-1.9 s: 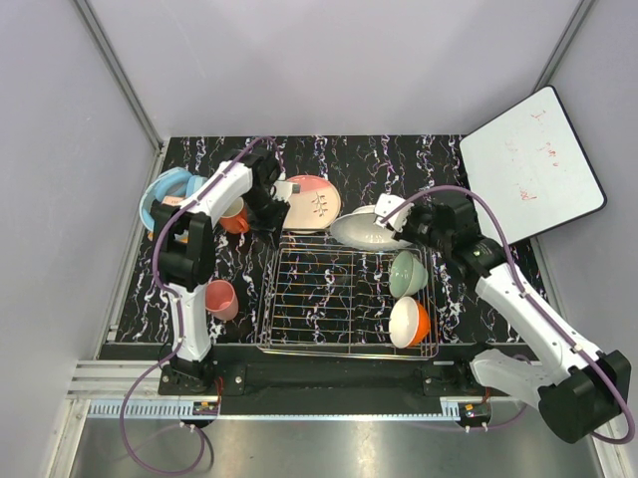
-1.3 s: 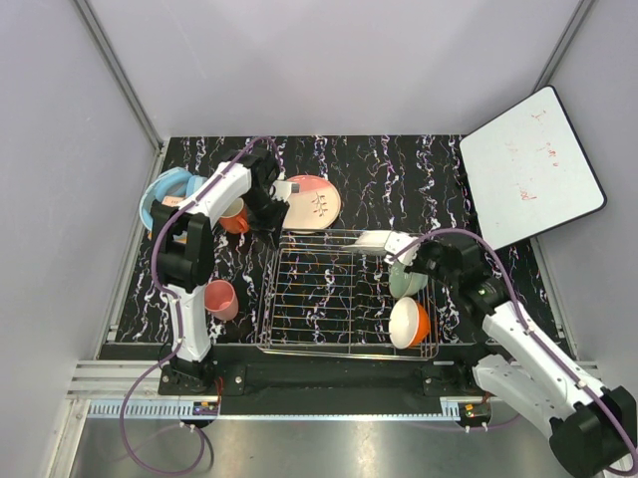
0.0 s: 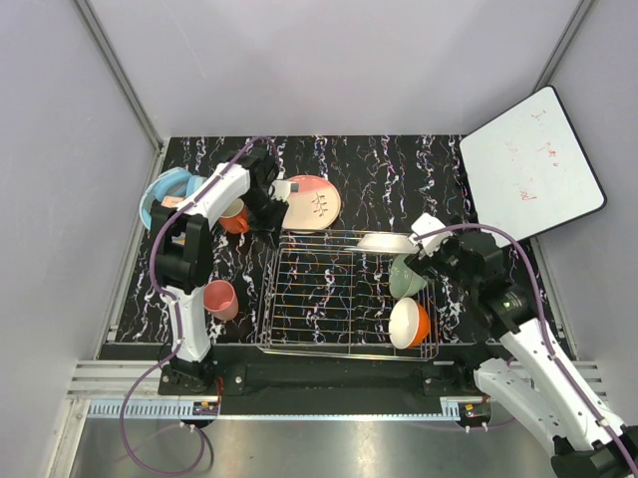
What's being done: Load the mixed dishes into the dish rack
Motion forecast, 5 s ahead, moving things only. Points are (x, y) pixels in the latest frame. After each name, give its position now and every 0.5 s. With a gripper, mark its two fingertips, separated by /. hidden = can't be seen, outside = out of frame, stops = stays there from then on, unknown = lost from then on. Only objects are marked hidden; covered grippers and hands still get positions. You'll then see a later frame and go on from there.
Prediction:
robot's left gripper: (274, 247)/(276, 248) (274, 247)/(276, 248) (274, 247)/(276, 248) (274, 247)/(276, 248) (274, 247)/(276, 248) (274, 247)/(276, 247) (272, 247)/(275, 247) (260, 193)/(286, 201) (253, 223)/(278, 234) (253, 272)/(276, 291) (259, 270)/(282, 289)
robot's right gripper: (419, 254)/(447, 226) (424, 253)/(456, 226) (423, 213)/(461, 206) (432, 227)/(448, 228) (426, 246)/(437, 247) (430, 250)/(430, 250) (428, 249)/(428, 249) (420, 238)/(430, 241) (426, 206)/(459, 218) (433, 274)/(443, 282) (436, 285)/(450, 295)

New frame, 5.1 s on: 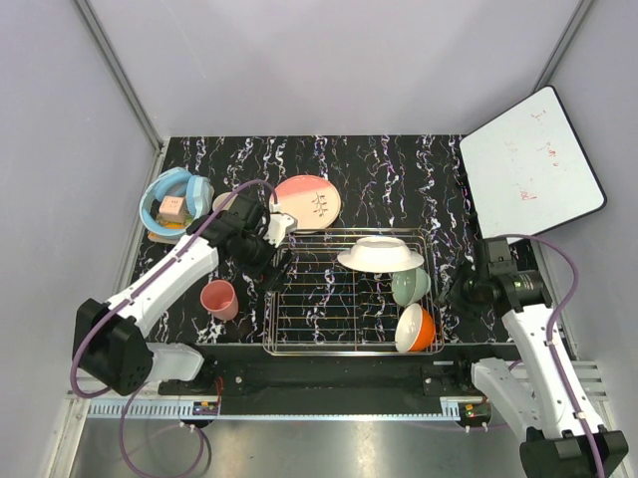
orange and white bowl: (415, 329) (415, 329) (414, 329) (413, 329) (413, 329) (413, 329) (412, 336) (410, 341) (408, 342) (400, 339) (399, 339)
robot's left gripper: (258, 270)/(282, 289) (259, 271)/(282, 289) (263, 273)/(279, 286) (269, 269)/(274, 274) (261, 272)/(280, 287) (262, 288)/(275, 299) (270, 297)/(271, 297) (276, 278)/(278, 278) (273, 279)/(275, 280) (268, 274)/(270, 275) (269, 275)/(271, 276)
robot's right gripper: (435, 300)/(448, 310) (429, 311)/(441, 318) (437, 318)/(437, 318) (437, 317)/(437, 317) (437, 318)/(437, 318) (437, 318)/(437, 318) (437, 328)/(437, 328) (419, 291)/(419, 291) (424, 286)/(430, 289) (429, 302)/(440, 307) (429, 316)/(429, 316)

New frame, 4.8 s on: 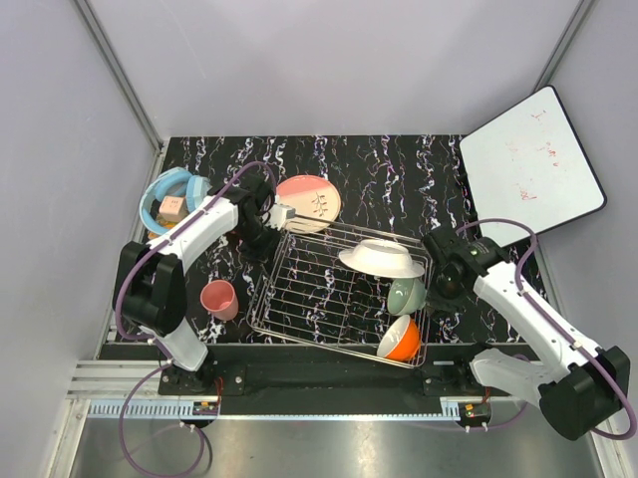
white plate: (381, 259) (381, 259) (381, 259) (380, 257) (379, 256) (377, 249) (378, 235) (380, 232) (376, 228) stops
wire dish rack: (347, 291) (347, 291) (347, 291) (346, 290) (346, 289) (346, 282) (348, 267) (350, 265) stops
green bowl: (407, 295) (407, 295) (407, 295) (406, 293) (406, 291) (405, 282) (406, 266) (407, 262) (407, 255) stops
orange and white bowl: (399, 339) (399, 339) (399, 339) (399, 337) (399, 334) (401, 324) (402, 308) (408, 303) (412, 295) stops
robot's left gripper: (268, 275)/(270, 275) (269, 275)/(271, 275) (269, 274)/(271, 275) (268, 274)/(270, 275) (268, 274)/(270, 274) (266, 272)/(268, 273) (263, 274)/(272, 278) (265, 281)/(274, 285) (266, 292)/(277, 299) (267, 253)/(283, 265) (256, 151)/(285, 165)
robot's right gripper: (429, 314)/(433, 316) (427, 303)/(427, 303) (418, 290)/(434, 296) (426, 309)/(433, 312) (427, 315)/(427, 315) (427, 303)/(427, 303) (425, 289)/(425, 289) (421, 276)/(430, 280) (420, 258)/(434, 264) (421, 253)/(446, 266) (426, 187)/(457, 206)

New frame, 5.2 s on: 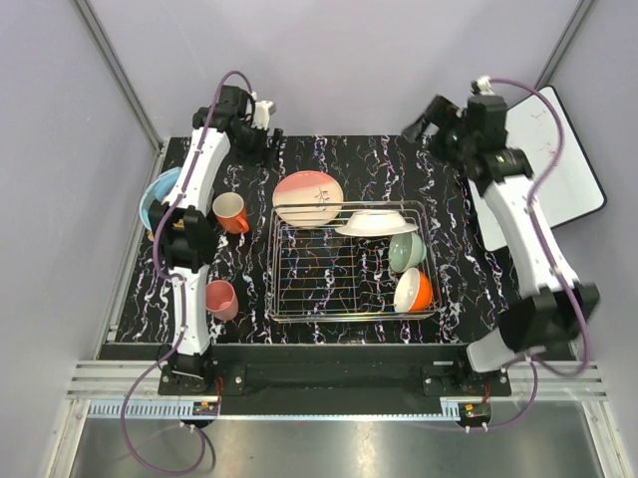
pink and cream plate: (308, 199) (308, 199) (308, 199) (315, 199) (324, 198) (327, 195) (329, 188) (336, 182) (336, 181) (332, 183) (341, 155)
robot's left gripper: (254, 165)/(279, 170) (263, 181)/(282, 182) (263, 201)/(282, 202) (281, 202)/(300, 201) (292, 201)/(307, 199) (297, 196)/(311, 194) (298, 196)/(312, 193) (311, 194)/(324, 192) (309, 195)/(322, 193) (293, 194)/(312, 191) (258, 171)/(283, 169)
robot's right gripper: (405, 132)/(432, 150) (365, 136)/(382, 151) (358, 151)/(373, 166) (354, 163)/(368, 178) (349, 178)/(360, 192) (350, 176)/(360, 189) (348, 162)/(356, 175) (339, 157)/(342, 166) (348, 171)/(350, 174) (342, 169)/(345, 171) (348, 144)/(351, 146)

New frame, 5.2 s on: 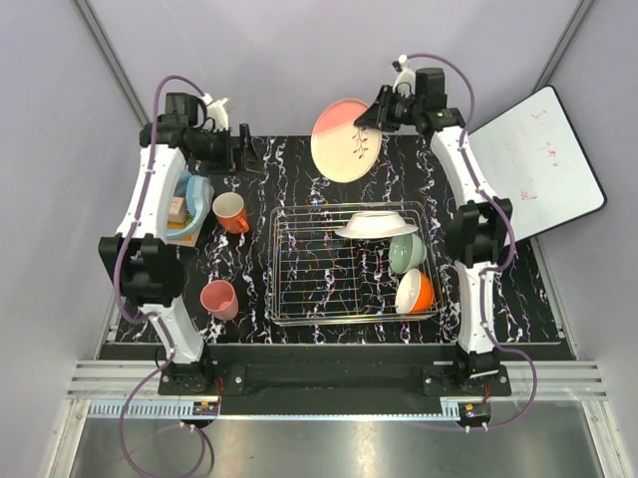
pink and cream plate: (346, 140) (376, 163) (390, 214) (386, 249) hidden hidden hidden hidden (372, 284) stops
robot's left gripper: (238, 173)/(264, 171) (232, 204)/(258, 203) (230, 211)/(256, 210) (229, 213)/(255, 212) (229, 213)/(255, 212) (229, 213)/(256, 212) (229, 214)/(256, 214) (228, 214)/(255, 214) (221, 215)/(249, 215) (206, 205)/(237, 206) (224, 208)/(253, 213)
robot's right gripper: (355, 123)/(358, 124) (387, 132)/(390, 128) (394, 204)/(396, 198) (378, 244)/(380, 238) (374, 259)/(374, 253) (369, 269)/(369, 263) (365, 277)/(364, 271) (370, 290)/(369, 274) (373, 296)/(375, 256) (364, 267)/(383, 229) (323, 225)/(353, 204)

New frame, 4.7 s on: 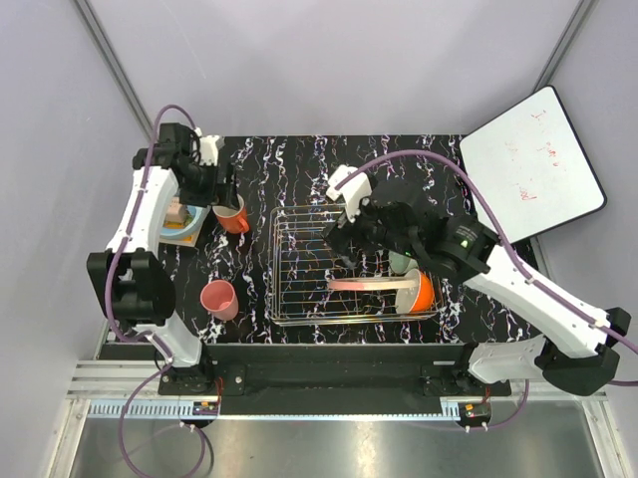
orange mug: (231, 212) (231, 212) (233, 205) (241, 167) (259, 176) (265, 172) (268, 169) (275, 175) (276, 179) (278, 186) (286, 200)
robot's left gripper: (209, 206)/(239, 208) (224, 209)/(253, 214) (241, 214)/(246, 215) (247, 204)/(247, 204) (254, 182)/(254, 183) (259, 176)/(259, 177) (262, 173)/(262, 173) (269, 179)/(269, 179) (270, 182)/(270, 182) (263, 185)/(267, 194) (218, 205)/(234, 216)
robot's right gripper: (330, 245)/(357, 212) (326, 214)/(357, 198) (337, 210)/(369, 196) (332, 208)/(367, 195) (309, 180)/(322, 192) (311, 171)/(299, 191) (305, 170)/(295, 189) (286, 170)/(280, 189) (277, 171)/(272, 188) (275, 181)/(277, 195) (286, 195)/(304, 201)

